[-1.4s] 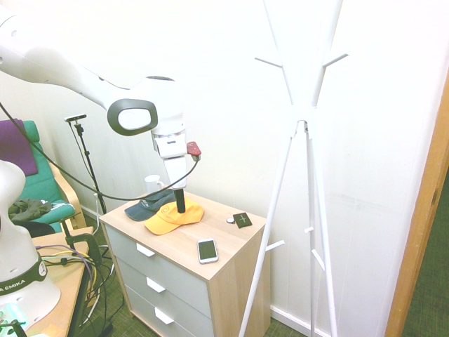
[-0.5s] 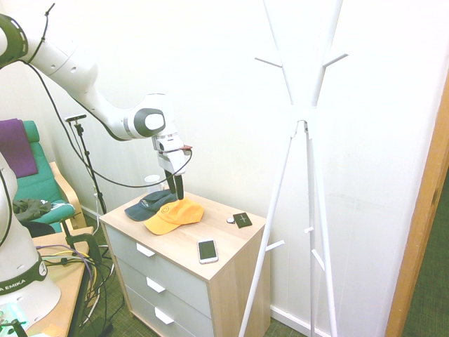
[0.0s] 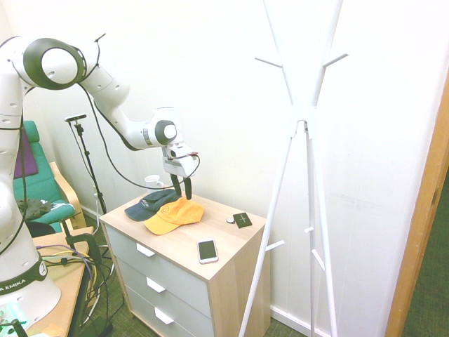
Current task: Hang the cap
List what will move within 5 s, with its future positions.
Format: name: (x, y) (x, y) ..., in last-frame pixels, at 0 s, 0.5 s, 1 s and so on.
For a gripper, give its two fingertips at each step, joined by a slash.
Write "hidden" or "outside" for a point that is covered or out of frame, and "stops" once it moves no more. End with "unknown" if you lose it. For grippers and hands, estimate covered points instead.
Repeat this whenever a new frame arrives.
gripper: (190, 198)/(180, 194) (190, 201)/(180, 198) (196, 201)/(185, 199) (197, 201)/(189, 199) (197, 201)/(193, 200) (196, 200)/(196, 199) (198, 197)/(198, 197) (198, 199)/(196, 199) (198, 202)/(193, 201) (196, 204)/(186, 201) (195, 212)/(184, 209)

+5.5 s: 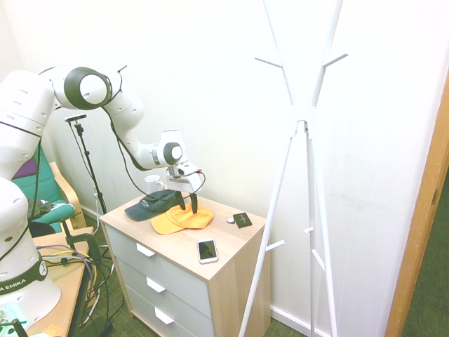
yellow baseball cap: (182, 218) (183, 218) (184, 217) (188, 216) (197, 203) (216, 160) (220, 98) (221, 45) (232, 53) (243, 74) (256, 98)
gripper: (196, 212)/(184, 210) (194, 212)/(186, 210) (191, 211)/(189, 210) (190, 209)/(190, 209) (193, 190)/(193, 190) (215, 149)/(215, 149) (215, 77)/(215, 77) (209, 21)/(209, 21) (225, 35)/(225, 35) (229, 67)/(229, 67) (233, 73)/(233, 78)

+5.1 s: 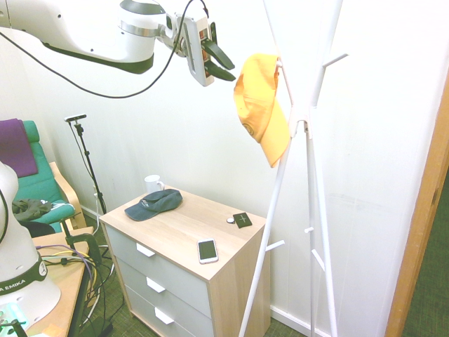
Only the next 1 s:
gripper: (233, 73)/(233, 78) (220, 82)/(219, 92) (203, 103)/(195, 102)

